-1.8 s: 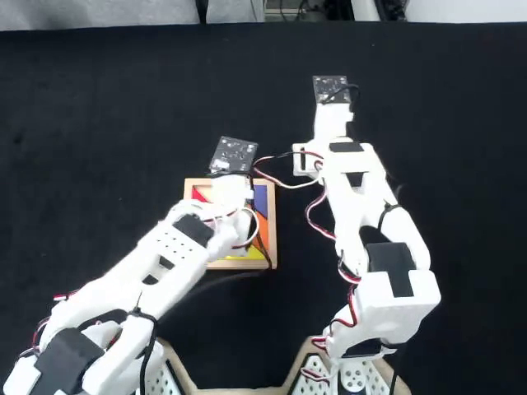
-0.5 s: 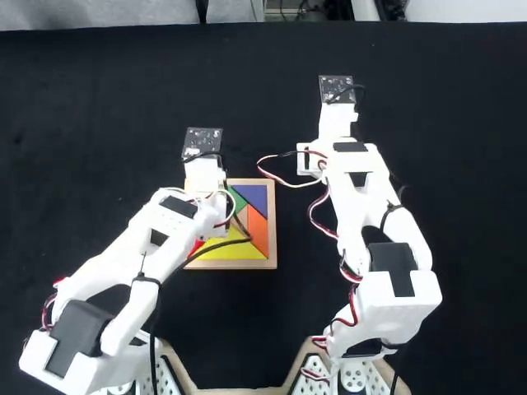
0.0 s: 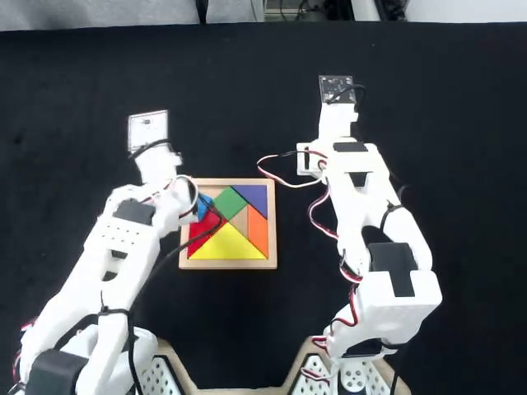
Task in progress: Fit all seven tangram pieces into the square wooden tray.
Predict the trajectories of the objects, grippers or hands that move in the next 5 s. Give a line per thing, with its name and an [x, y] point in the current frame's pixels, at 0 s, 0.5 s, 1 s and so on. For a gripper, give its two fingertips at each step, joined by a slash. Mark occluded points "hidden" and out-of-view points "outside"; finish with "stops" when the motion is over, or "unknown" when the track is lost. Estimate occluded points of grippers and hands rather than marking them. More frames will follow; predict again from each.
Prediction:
small blue triangle piece: [203, 206] [203, 206] [203, 207] [204, 206] [206, 206] [206, 205] [206, 205] hidden hidden hidden [229, 207]
left gripper: [175, 202]/[181, 200] [180, 203]/[187, 202] [186, 202]/[193, 201] [193, 196]/[200, 194] [200, 189]/[207, 188] [192, 187]/[198, 185] [191, 190]/[198, 188] [208, 199]/[215, 198] [205, 204]/[212, 203] [198, 207]/[205, 206] [198, 204]/[205, 203]

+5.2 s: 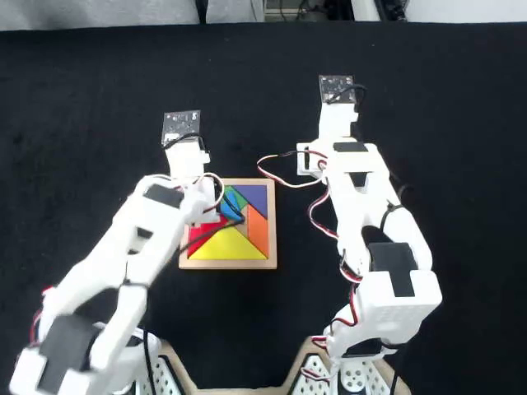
small blue triangle piece: [229, 207] hidden hidden hidden hidden hidden hidden hidden [221, 188] [226, 190] [231, 191]
left gripper: [198, 202]/[205, 202] [217, 209]/[223, 209] [231, 214]/[238, 216] [230, 213]/[237, 215] [230, 202]/[237, 204] [217, 196]/[223, 197] [209, 193]/[215, 194] [197, 190]/[203, 191] [198, 189]/[205, 189] [206, 190]/[213, 189] [216, 191]/[223, 190]

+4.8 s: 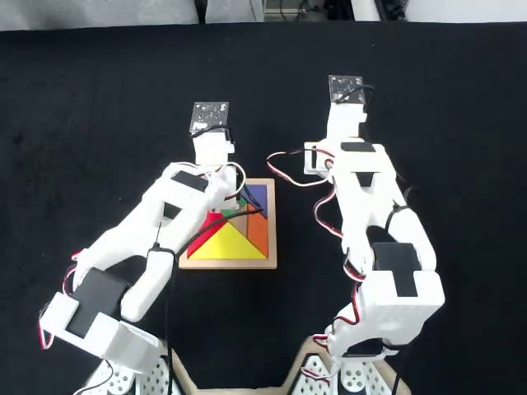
small blue triangle piece: [233, 192] [228, 191] hidden [210, 191] [210, 191] [210, 191] [210, 191] [207, 192] stops
left gripper: [218, 193]/[225, 192] [213, 188]/[220, 188] [200, 184]/[207, 183] [172, 174]/[179, 172] [143, 184]/[149, 182] [119, 193]/[126, 189] [118, 188]/[124, 185] [108, 166]/[116, 162] [99, 144]/[109, 139] [59, 132]/[67, 130] [14, 191]/[28, 187]
right gripper: [332, 168]/[338, 168] [332, 168]/[338, 168] [332, 168]/[338, 168] [328, 168]/[334, 168] [308, 174]/[314, 173] [291, 179]/[298, 177] [294, 174]/[301, 172] [310, 150]/[317, 148] [326, 126]/[333, 125] [350, 111]/[358, 108] [400, 215]/[410, 213]

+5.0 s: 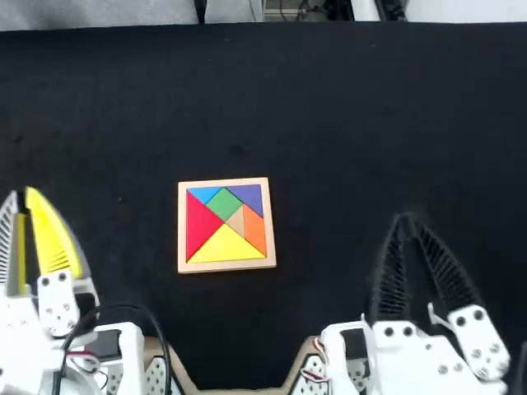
left gripper: [14, 191]/[28, 187] [75, 216]/[114, 214] [86, 230]/[116, 225] [102, 240]/[130, 236] [117, 250]/[143, 247] [132, 260]/[156, 258] stops
right gripper: [400, 215]/[410, 213] [400, 249]/[409, 247] [389, 266]/[397, 264] [376, 266]/[384, 265] [363, 267]/[371, 266] [350, 267]/[357, 267] stops

